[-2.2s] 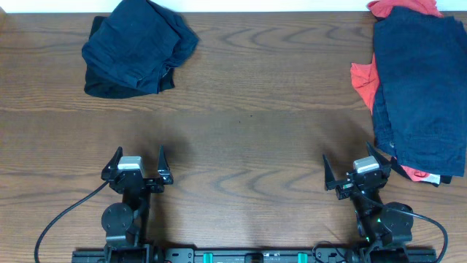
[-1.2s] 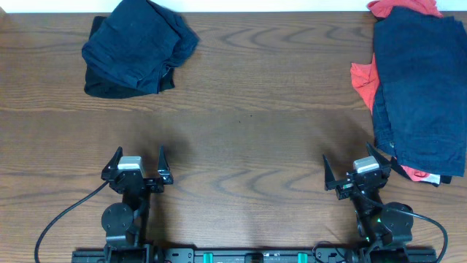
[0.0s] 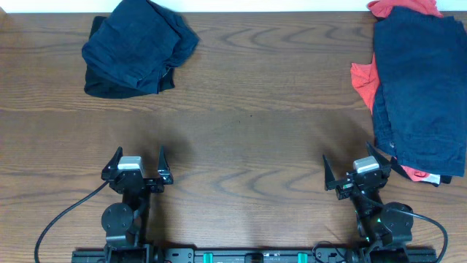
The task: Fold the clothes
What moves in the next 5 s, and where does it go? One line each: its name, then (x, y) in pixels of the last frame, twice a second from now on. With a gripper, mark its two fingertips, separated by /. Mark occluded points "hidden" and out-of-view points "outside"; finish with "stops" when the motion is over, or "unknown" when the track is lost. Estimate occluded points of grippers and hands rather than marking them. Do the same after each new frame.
navy blue shorts: (422, 91) (422, 91) (422, 91) (422, 91) (422, 91) (422, 91) (422, 91) (422, 91) (422, 91) (422, 91) (412, 89)
robot's left gripper: (122, 149)/(162, 147) (122, 149)/(162, 147) (122, 149)/(162, 147) (122, 149)/(161, 147) (122, 143)/(161, 142) (126, 118)/(165, 117) (150, 107)/(183, 106) (153, 105)/(186, 105) (158, 105)/(190, 107) stops
robot's right gripper: (324, 155)/(364, 144) (324, 155)/(364, 143) (325, 153)/(366, 141) (325, 153)/(365, 142) (327, 133)/(368, 120) (317, 104)/(354, 92) (331, 83)/(368, 76) (380, 102)/(408, 107) (382, 112)/(403, 115) (397, 118)/(398, 118) (397, 109)/(397, 109)

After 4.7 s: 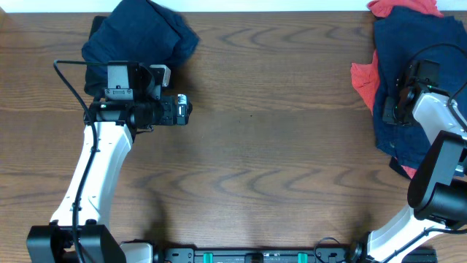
navy blue shorts: (422, 91) (406, 87) (373, 84) (324, 83) (304, 87) (285, 91) stops
robot's left gripper: (158, 104)/(190, 107) (158, 103)/(190, 106) (154, 99)/(188, 102) (126, 104)/(162, 102) (121, 105)/(157, 103) (123, 107)/(159, 104) (153, 107)/(186, 110) stops
robot's right gripper: (399, 119)/(399, 119) (392, 83)/(392, 83) (318, 70)/(318, 70) (247, 98)/(247, 98) (226, 124)/(251, 108) (297, 93)/(333, 89) (312, 117)/(346, 120) (353, 109)/(384, 122) (397, 109)/(397, 109) (388, 108)/(388, 108) (401, 106)/(401, 106)

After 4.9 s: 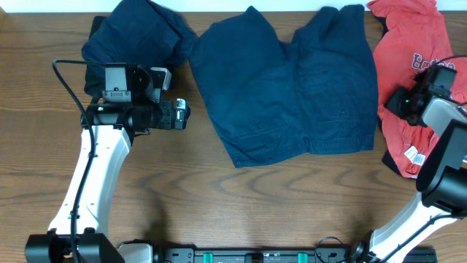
navy blue shorts: (285, 91) (285, 91) (285, 91) (285, 91) (285, 91) (285, 91) (286, 91) (298, 91) (325, 99) (352, 107) (352, 107)
red printed T-shirt: (421, 84) (426, 83) (433, 84) stops
black garment: (417, 105) (425, 103) (433, 102) stops
robot's left gripper: (156, 107)/(188, 111) (156, 104)/(188, 109) (156, 105)/(188, 109) (156, 104)/(188, 109) (156, 105)/(188, 109) (156, 104)/(188, 109) (156, 104)/(188, 109) (156, 102)/(188, 107) (156, 100)/(189, 105) (200, 98)/(228, 110) (229, 98)/(254, 113)
robot's right gripper: (395, 106)/(395, 106) (412, 108)/(412, 108) (432, 116)/(432, 116) (427, 110)/(439, 121) (376, 104)/(395, 116) (364, 128)/(386, 138) (366, 140)/(366, 140) (399, 101)/(399, 101) (454, 91)/(457, 93) (417, 61)/(453, 78) (384, 64)/(419, 75)

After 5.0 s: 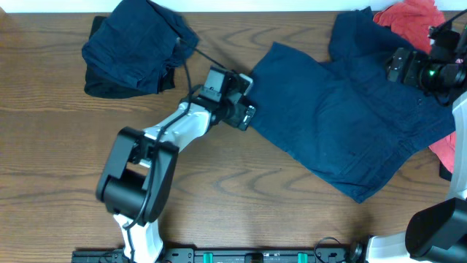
navy blue shorts: (352, 107) (352, 107) (319, 114) (298, 125) (290, 130) (287, 130) stops
robot's left gripper: (229, 98)/(254, 113) (254, 101)/(258, 104) (214, 109)/(214, 109) (187, 149)/(188, 150) (193, 140)/(201, 140) (173, 140)/(180, 139) (168, 170)/(171, 169) (175, 165)/(178, 165) (182, 142)/(185, 142) (192, 141)/(195, 141) (172, 157)/(175, 156)
robot's right gripper: (384, 64)/(419, 75) (383, 68)/(411, 77) (373, 69)/(390, 73) (340, 72)/(356, 74) (335, 76)/(355, 77) stops

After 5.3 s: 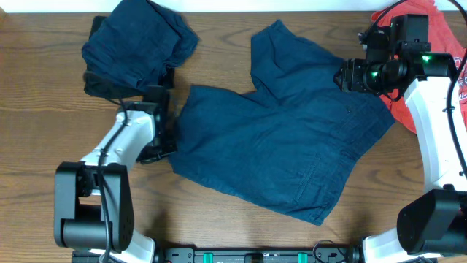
navy blue shorts: (285, 130) (285, 130) (285, 130) (280, 145) (276, 161) (276, 161) (276, 161) (276, 161) (274, 162) stops
robot's left gripper: (155, 158)/(158, 158) (150, 120)/(153, 119) (150, 118)/(153, 117) (149, 116)/(152, 116) (155, 104)/(159, 103) (195, 80)/(203, 80) (211, 79)/(227, 80) (213, 86)/(232, 87) (212, 99)/(215, 99) (197, 114)/(209, 115) (196, 100)/(215, 103)
robot's right gripper: (334, 78)/(356, 80) (296, 73)/(313, 71) (250, 99)/(261, 94) (251, 119)/(251, 119) (245, 117)/(264, 104) (298, 59)/(330, 52) (303, 61)/(336, 54) (303, 61)/(337, 55) (304, 62)/(337, 55) (306, 72)/(338, 67) (332, 107)/(348, 109)

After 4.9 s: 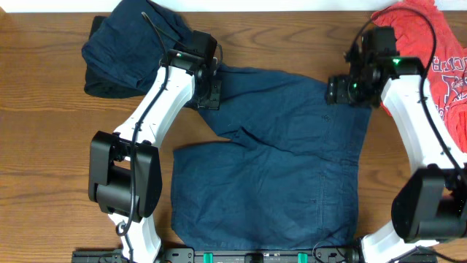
navy blue shorts: (272, 163) (272, 163) (273, 157) (278, 149) (283, 140) (285, 139) (285, 139) (285, 139) (281, 132) (279, 128) (279, 128)
robot's left gripper: (198, 100)/(215, 102) (185, 99)/(212, 103) (162, 99)/(191, 99) (161, 96)/(190, 96) (151, 105)/(186, 105) (167, 138)/(200, 139) (184, 148)/(209, 156) (198, 151)/(199, 151) (187, 131)/(189, 131) (158, 121)/(190, 125) (166, 155)/(201, 151)
robot's right gripper: (328, 100)/(352, 102) (332, 121)/(341, 122) (329, 120)/(337, 121) (323, 84)/(332, 85) (316, 78)/(347, 81) (328, 78)/(365, 79) (325, 80)/(361, 80) (323, 80)/(358, 80) (322, 80)/(355, 80) (331, 93)/(366, 94) (348, 131)/(387, 140)

